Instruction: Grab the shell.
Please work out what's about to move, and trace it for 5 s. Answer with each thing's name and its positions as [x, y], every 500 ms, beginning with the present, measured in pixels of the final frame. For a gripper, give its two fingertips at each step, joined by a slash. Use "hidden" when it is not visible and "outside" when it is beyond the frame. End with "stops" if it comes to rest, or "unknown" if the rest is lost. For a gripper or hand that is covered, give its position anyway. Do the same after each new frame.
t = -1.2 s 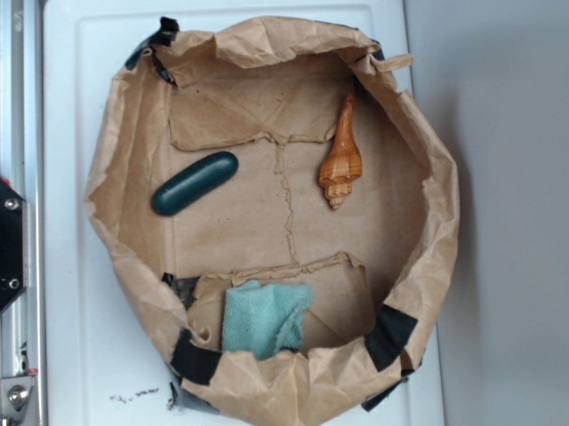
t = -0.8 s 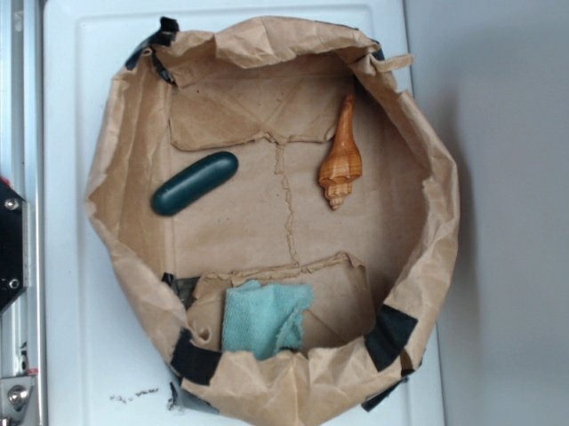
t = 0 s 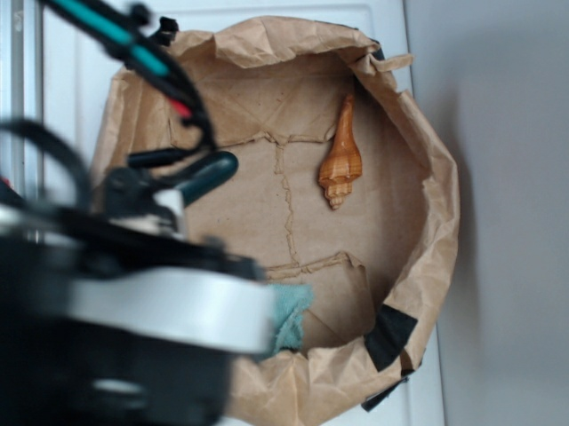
robot's right gripper: [174, 261]/[186, 394] [203, 262]/[218, 388] [208, 235]/[259, 328] [259, 211]/[325, 275] [271, 203]/[337, 263] [273, 203]/[339, 263] [298, 198]/[357, 256] [306, 180]/[362, 234] [296, 164]/[353, 219] [284, 131]/[342, 188] [288, 131]/[349, 178]

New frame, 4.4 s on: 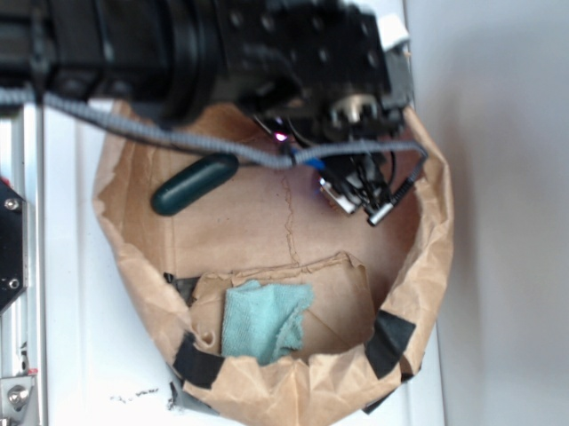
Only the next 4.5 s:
orange spiral shell: [341, 160] [341, 160] [341, 162] [338, 168] [336, 174] [333, 181] [332, 183] stops
robot's right gripper: [286, 139]/[344, 197] [288, 129]/[348, 179] [291, 150]/[353, 194] [313, 167]/[348, 191] [285, 180]/[328, 215] [269, 171]/[331, 223] [296, 180]/[362, 230] [315, 199]/[381, 249] [318, 211]/[377, 257] [319, 217]/[367, 256]

